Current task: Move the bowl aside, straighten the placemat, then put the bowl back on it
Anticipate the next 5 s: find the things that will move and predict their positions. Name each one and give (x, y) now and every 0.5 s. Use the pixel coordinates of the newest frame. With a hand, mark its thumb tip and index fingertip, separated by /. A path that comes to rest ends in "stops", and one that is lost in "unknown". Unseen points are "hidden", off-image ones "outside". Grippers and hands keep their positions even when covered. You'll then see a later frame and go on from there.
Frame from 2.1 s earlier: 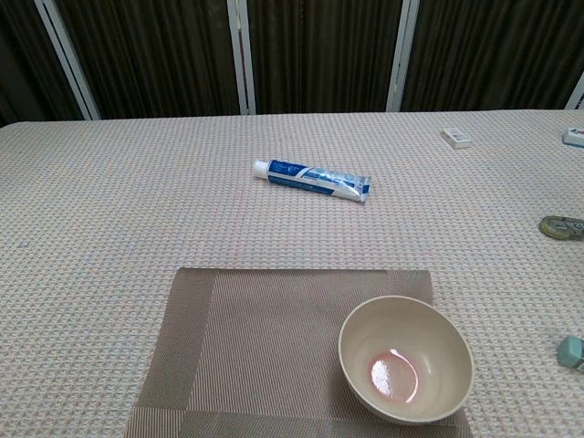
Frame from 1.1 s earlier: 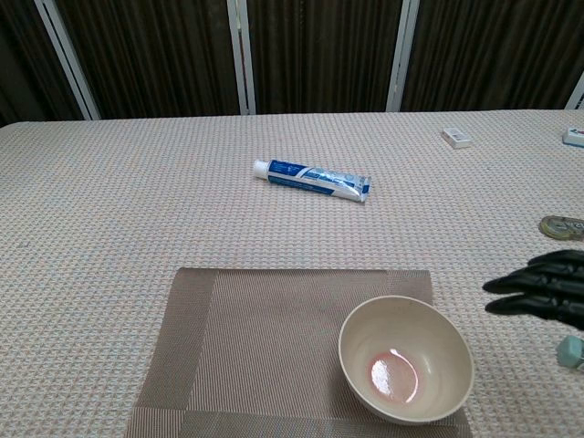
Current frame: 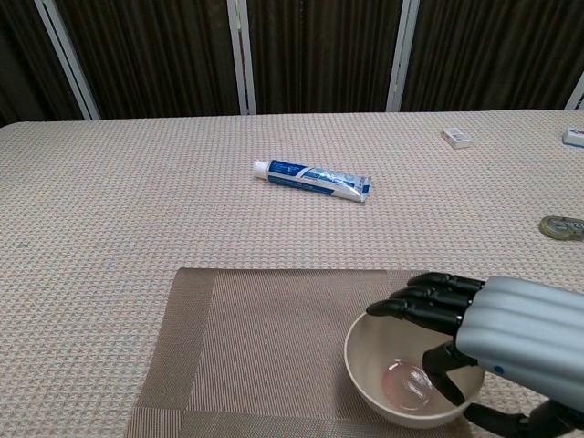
beige bowl: (414, 364) (455, 214) (559, 149) (579, 172) (578, 185) stops
left robot hand: outside outside outside outside outside outside (0, 383)/(62, 308) (53, 436)/(121, 409) (98, 436)/(155, 424) (115, 436)/(153, 434) (131, 436)/(149, 436)
right robot hand: (467, 412)/(461, 402) (495, 252)/(486, 225) (582, 173)/(582, 151) outside outside outside outside outside outside outside outside

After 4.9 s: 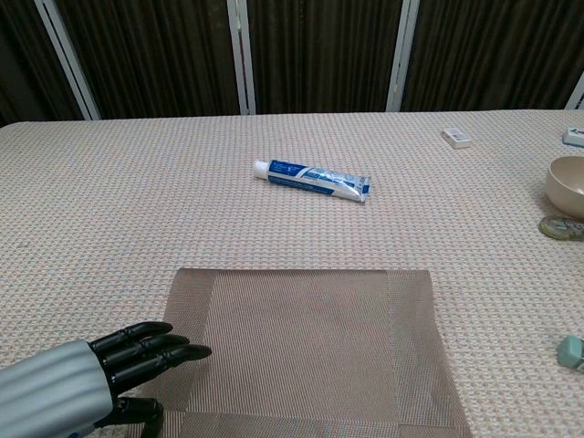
brown woven placemat: (300, 358) (302, 358) (308, 353) (300, 336) (282, 273) (254, 280) (253, 289) stops
left robot hand: (128, 436)/(149, 436) (141, 436)/(149, 436) (165, 389)/(174, 391) (214, 196)/(223, 192) (139, 138)/(144, 128) (86, 169)/(101, 103) outside outside outside outside outside
right robot hand: outside outside outside outside outside outside (582, 255)/(577, 162) (556, 356)/(440, 237) (480, 381)/(366, 300) (459, 374)/(355, 300) (436, 368)/(337, 296)

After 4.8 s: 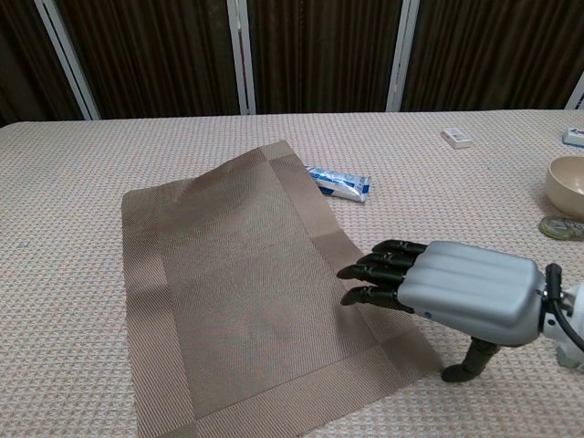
brown woven placemat: (254, 290) (253, 290) (252, 288) (251, 288) (256, 290) (297, 296) (376, 280) (411, 260) (400, 258) stops
right robot hand: (443, 375)/(343, 303) (424, 357)/(329, 285) (407, 343)/(315, 269) (391, 331)/(318, 274) (395, 328)/(359, 302) (453, 310)/(434, 303) (522, 235)/(497, 222) (553, 143)/(497, 112) outside outside outside

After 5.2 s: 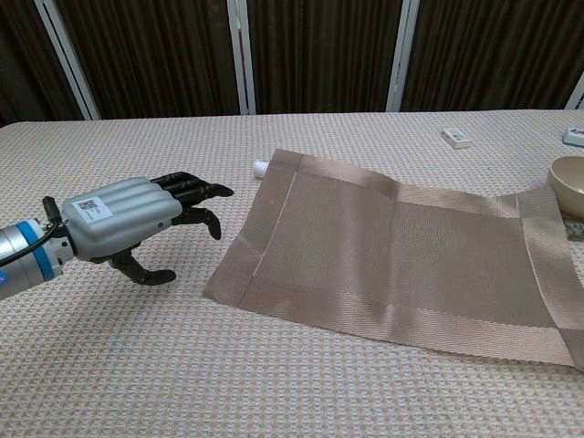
brown woven placemat: (400, 258) (401, 258) (401, 257) (405, 261) (393, 280) (358, 316) (328, 330) (303, 332) (290, 335) stops
left robot hand: (173, 275)/(218, 237) (207, 290)/(252, 259) (225, 289)/(254, 278) (243, 285)/(257, 284) (227, 311)/(240, 313) (183, 372)/(197, 379) (119, 381)/(132, 391) (81, 386)/(96, 393) (29, 430)/(137, 335) (4, 260)/(74, 171) outside

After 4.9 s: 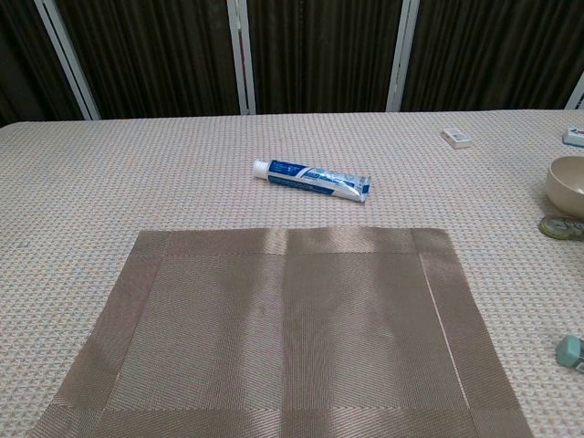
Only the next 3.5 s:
beige bowl: (581, 186) (581, 186) (581, 186) (569, 175) (522, 157) (389, 203) (277, 287) (273, 277)
right robot hand: outside (582, 192)/(561, 153) (582, 201)/(570, 185) (582, 193)/(577, 178) (547, 184)/(542, 165) (432, 234)/(423, 219) (331, 310)/(323, 303) (336, 303)/(303, 286)

